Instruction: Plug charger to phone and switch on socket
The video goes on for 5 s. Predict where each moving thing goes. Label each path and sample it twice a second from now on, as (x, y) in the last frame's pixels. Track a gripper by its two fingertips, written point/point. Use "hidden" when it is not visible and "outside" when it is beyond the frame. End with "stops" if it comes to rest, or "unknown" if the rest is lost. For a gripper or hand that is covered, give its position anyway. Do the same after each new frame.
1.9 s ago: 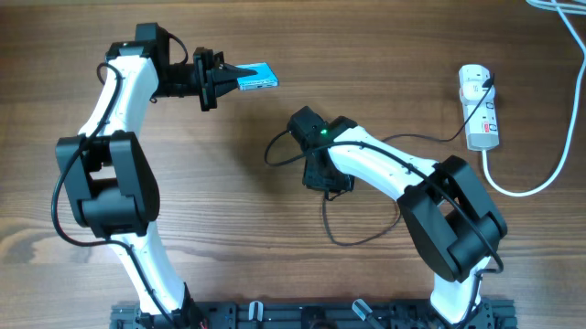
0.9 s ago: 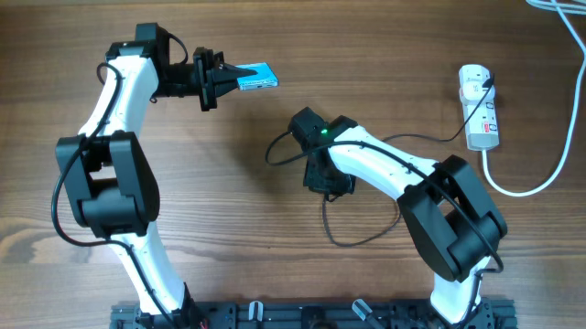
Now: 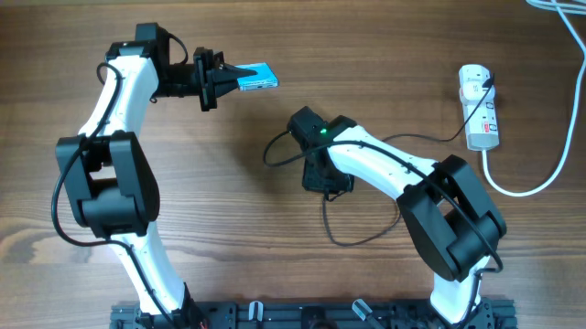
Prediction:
blue-screen smartphone: (255, 77) (254, 64) (272, 77) (290, 89) (304, 100) (303, 102) stops
black charger cable plug: (327, 190) (331, 166) (323, 163) (315, 160) (308, 157) (306, 154) (304, 152) (303, 150) stops
robot's left gripper: (255, 76)/(255, 76) (254, 65)/(254, 65) (282, 73)/(282, 72) (304, 94)/(304, 94) (305, 104)/(305, 104) (305, 106)/(305, 106) stops
robot's right gripper: (326, 189)/(327, 189) (334, 174)/(334, 174) (312, 181)/(312, 181) (310, 178)/(310, 178) (306, 167)/(306, 167) (305, 164)/(306, 164) (303, 167)/(304, 167) stops

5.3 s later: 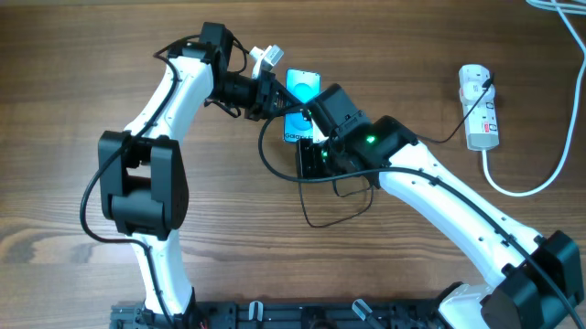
black charger cable plug: (300, 149) (301, 150) (301, 150) (300, 149) (301, 148) (302, 147) (300, 146) (298, 146) (296, 143) (300, 149) (295, 161)
robot's left gripper: (303, 109)/(303, 109) (305, 110)/(305, 109) (305, 110)/(305, 110) (305, 108)/(305, 108) (305, 109)/(306, 109) (306, 109)/(306, 108) (303, 107)/(303, 107) (300, 108)/(300, 108) (299, 106)/(299, 106) (303, 109)/(303, 109) (300, 121)/(300, 121)
robot's right gripper: (300, 166)/(301, 166) (300, 166)/(300, 166) (301, 166)/(301, 166) (299, 163)/(299, 163) (302, 165)/(303, 165) (301, 163)/(302, 163) (300, 158)/(301, 158) (297, 157)/(298, 157) (296, 155)/(296, 155) (300, 150)/(313, 150) (334, 142)/(380, 150)

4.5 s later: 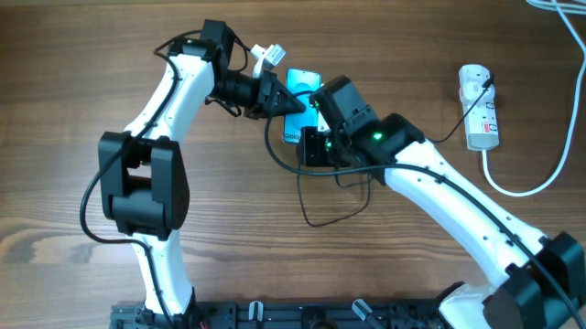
blue-screen smartphone: (302, 106) (301, 115) (300, 122) (294, 118) (292, 120) (299, 131) (301, 136) (297, 138) stops
black charger cable plug: (300, 149) (295, 161) (290, 170) (289, 162) (292, 160) (300, 168) (300, 173) (297, 175) stops
robot's left gripper: (303, 109)/(303, 109) (300, 121)/(300, 121) (301, 124)/(301, 124) (301, 114)/(301, 114) (293, 124)/(293, 124) (297, 131)/(297, 131) (302, 137)/(302, 137) (293, 142)/(301, 140) (280, 144)/(303, 139) (251, 138)/(278, 130) (215, 93)/(260, 84)
robot's right gripper: (300, 150)/(313, 150) (334, 142)/(380, 150) (347, 145)/(394, 154) (345, 147)/(391, 156) (345, 147)/(391, 156) (345, 147)/(391, 156) (345, 147)/(391, 156) (345, 147)/(391, 157) (345, 148)/(391, 157) (349, 154)/(395, 163) (476, 76)/(521, 105)

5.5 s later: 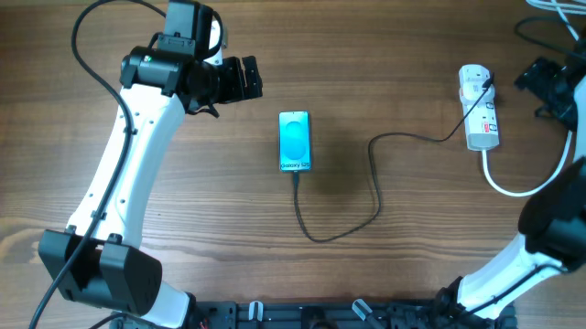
robot's right gripper: (527, 88)/(565, 117) (513, 98)/(554, 119) (496, 105)/(533, 126) (494, 108)/(530, 130) (493, 108)/(529, 130) (492, 103)/(528, 125) (491, 104)/(526, 127) (489, 106)/(524, 129) (494, 96)/(531, 120) (506, 108)/(551, 135) (507, 147)/(560, 171)

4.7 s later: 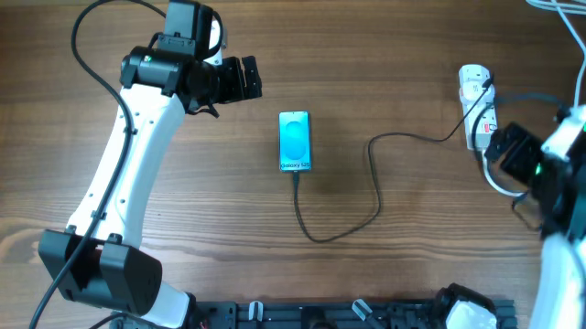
robot's right gripper: (496, 135)/(541, 161) (507, 145)/(560, 170) (435, 150)/(482, 150) (425, 167)/(460, 180) (425, 170)/(460, 185) (438, 187)/(489, 187) (421, 181)/(471, 171) (415, 173)/(465, 160) (413, 173)/(461, 164) (417, 171)/(466, 165) (419, 171)/(469, 165)

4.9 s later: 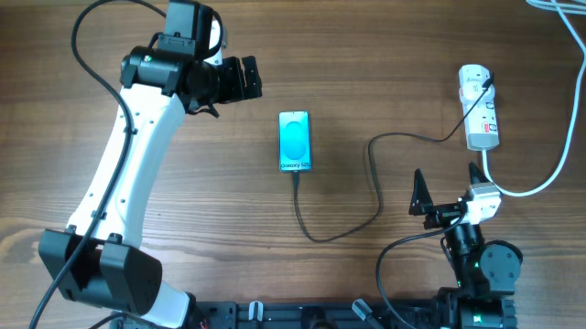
robot's left gripper: (214, 93)/(259, 84) (214, 93)/(259, 84) (214, 93)/(259, 84) (206, 100)/(253, 91) (199, 147)/(246, 140) (208, 164)/(251, 166) (201, 173)/(242, 179) (194, 175)/(237, 186) (158, 173)/(205, 172) (149, 175)/(199, 174) (149, 175)/(199, 174)

